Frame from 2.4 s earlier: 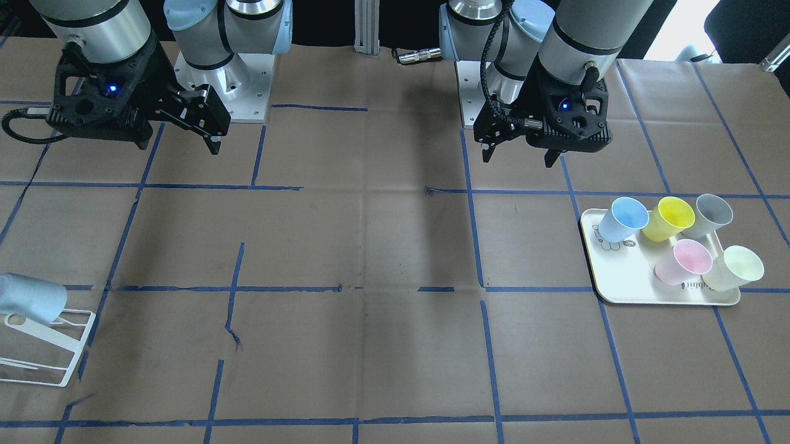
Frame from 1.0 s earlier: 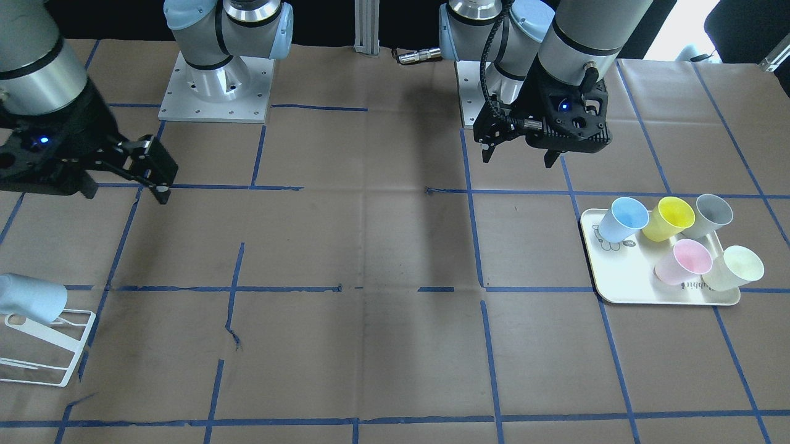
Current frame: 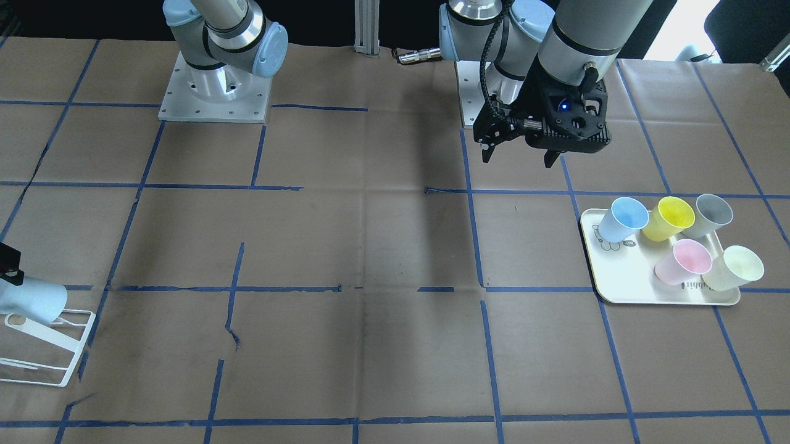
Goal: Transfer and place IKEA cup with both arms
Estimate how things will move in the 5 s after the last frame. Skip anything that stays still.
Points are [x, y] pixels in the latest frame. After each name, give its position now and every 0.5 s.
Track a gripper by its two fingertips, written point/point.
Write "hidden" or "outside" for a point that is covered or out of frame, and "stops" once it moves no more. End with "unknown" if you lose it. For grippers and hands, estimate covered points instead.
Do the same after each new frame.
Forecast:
light blue cup: [31, 298] [31, 298] [31, 299] [32, 299] [32, 300] [32, 300] [34, 300] [36, 301] [38, 301] [28, 289] [15, 274]
robot's right gripper: [19, 277]/outside [27, 283]/outside [44, 279]/outside [43, 283]/outside [44, 287]/outside [49, 286]/outside [45, 286]/outside [48, 286]/outside [53, 284]/[8, 292] [46, 284]/[3, 291] [24, 270]/outside

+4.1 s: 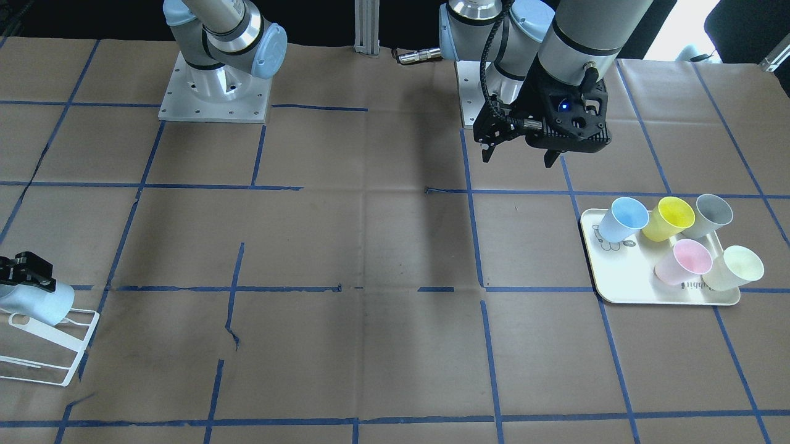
light blue cup: [38, 301] [25, 286] [12, 271] [19, 246] [80, 194] [197, 153] [247, 144] [287, 140] [327, 135] [336, 134] [337, 134]
robot's left gripper: [543, 163]/[487, 159] [543, 163]/[487, 159] [543, 163]/[487, 159] [543, 163]/[487, 159] [543, 163]/[487, 159] [543, 163]/[487, 159] [542, 164]/[486, 158] [534, 166]/[482, 156] [538, 168]/[495, 144] [487, 170]/[460, 135] [444, 164]/[433, 118]
robot's right gripper: [52, 285]/[8, 292] [42, 282]/outside [19, 265]/outside [14, 222]/outside [90, 169]/[49, 188] [210, 122]/[185, 154] [282, 101]/[266, 138] [310, 114]/[301, 150] [326, 108]/[319, 146] [332, 106]/[326, 144] [332, 106]/[326, 144]

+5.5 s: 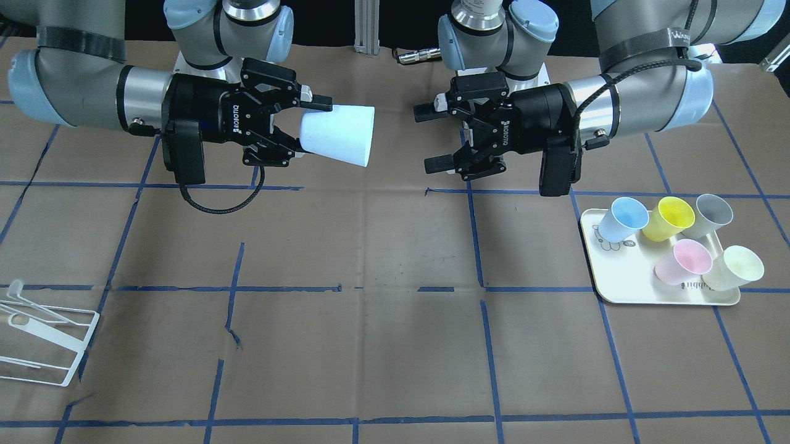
light blue cup: [338, 134] [338, 134] [338, 134] [338, 134] [338, 134] [340, 134] [342, 133] [355, 138] [400, 167] [448, 195] [522, 217]
robot's left gripper: [421, 164]/[411, 116] [398, 157]/[383, 108] [386, 150]/[370, 98] [381, 150]/[365, 95] [368, 144]/[352, 93] [355, 129]/[347, 103] [349, 112]/[347, 107] [349, 111]/[348, 108] [367, 134]/[366, 132] [436, 179]/[434, 178] [529, 200]/[528, 200]
robot's right gripper: [332, 105]/[326, 144] [332, 105]/[326, 144] [332, 105]/[326, 144] [332, 105]/[326, 144] [332, 105]/[326, 144] [332, 105]/[326, 144] [331, 105]/[326, 143] [322, 93]/[315, 145] [286, 134]/[266, 175] [237, 185]/[197, 203] [236, 191]/[180, 193]

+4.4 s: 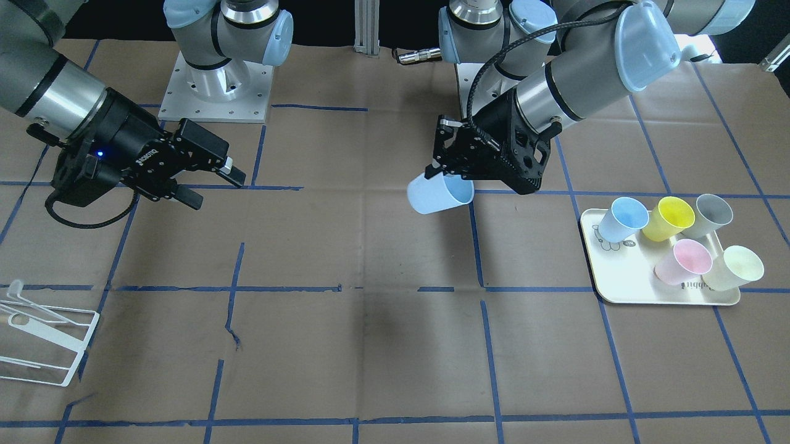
light blue cup: [439, 192] [513, 215] [587, 237] [640, 254] [636, 258] stops
robot's left gripper: [425, 175]/[423, 174] [518, 198]/[516, 197] [595, 227]/[594, 227] [629, 257]/[627, 257] [623, 261]/[622, 260] [621, 261]/[618, 261] [631, 262]/[613, 261] [653, 249]/[605, 245] [613, 219]/[560, 210] [568, 191]/[509, 183] [551, 179]/[490, 171]
robot's right gripper: [242, 182]/[204, 202] [233, 192]/[179, 196] [247, 175]/[186, 174] [220, 177]/[159, 172] [210, 172]/[147, 165] [221, 172]/[159, 166] [222, 176]/[161, 171] [216, 175]/[154, 168] stops

